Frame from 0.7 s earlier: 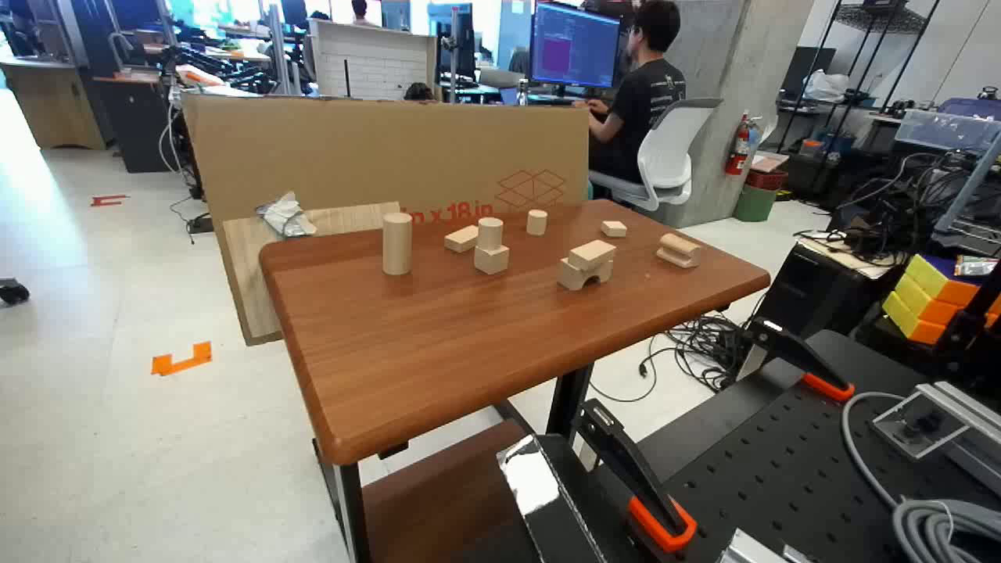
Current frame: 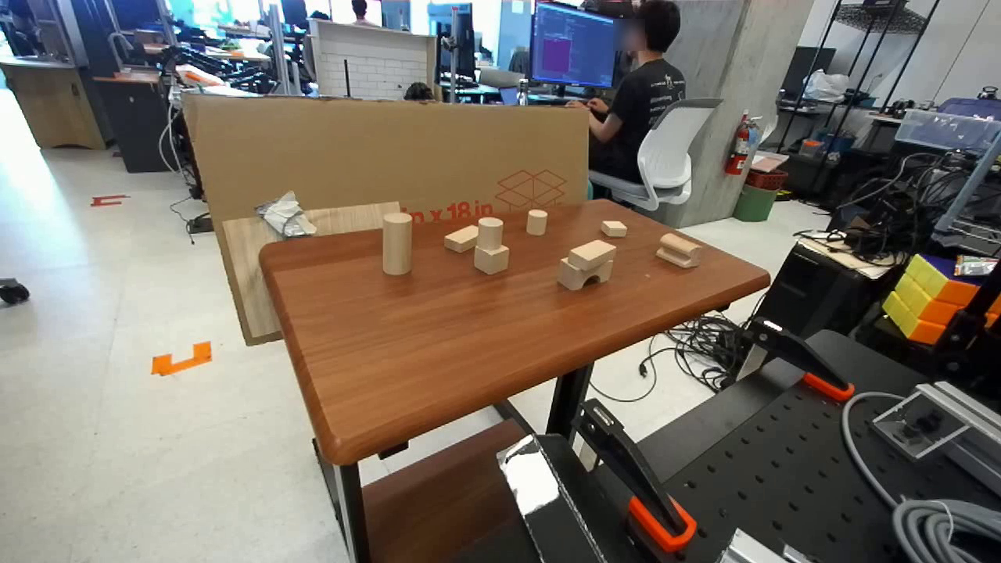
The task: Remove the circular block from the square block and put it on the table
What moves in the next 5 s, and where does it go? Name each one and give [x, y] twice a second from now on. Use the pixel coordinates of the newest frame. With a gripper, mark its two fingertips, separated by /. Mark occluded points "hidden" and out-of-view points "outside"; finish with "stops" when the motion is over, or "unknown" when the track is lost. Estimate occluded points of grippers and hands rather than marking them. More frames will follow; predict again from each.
small wooden cylinder block: [490, 235] [490, 235] [490, 235] [490, 235] [490, 235] [490, 235] [490, 235] [490, 233] [490, 230] [517, 187] [546, 169]
gripper: outside outside [572, 39]/[492, 18] [538, 112]/[464, 107] [526, 158]/[458, 160] [523, 187]/[460, 196] [521, 210]/[460, 224] [511, 230]/[470, 240] [504, 230]/[482, 236] [530, 185]/[510, 189] [565, 163]/[547, 166]

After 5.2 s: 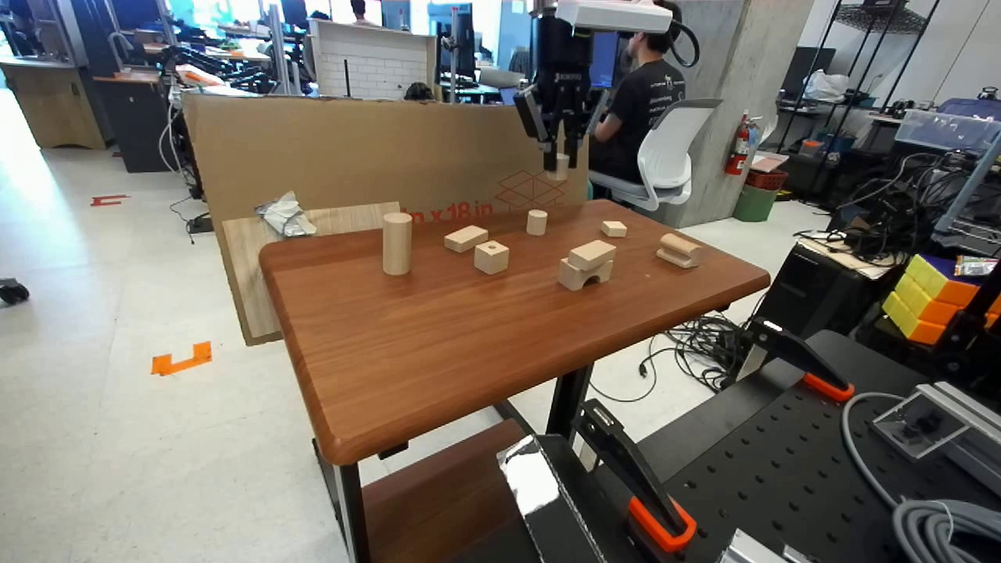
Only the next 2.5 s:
small wooden cylinder block: [557, 167] [559, 188] [561, 208] [562, 216] stops
gripper: [570, 169]/[553, 172] [574, 192]/[557, 195] [574, 215]/[558, 219] [578, 214]/[554, 220] [579, 163]/[530, 168] [575, 135]/[523, 135]

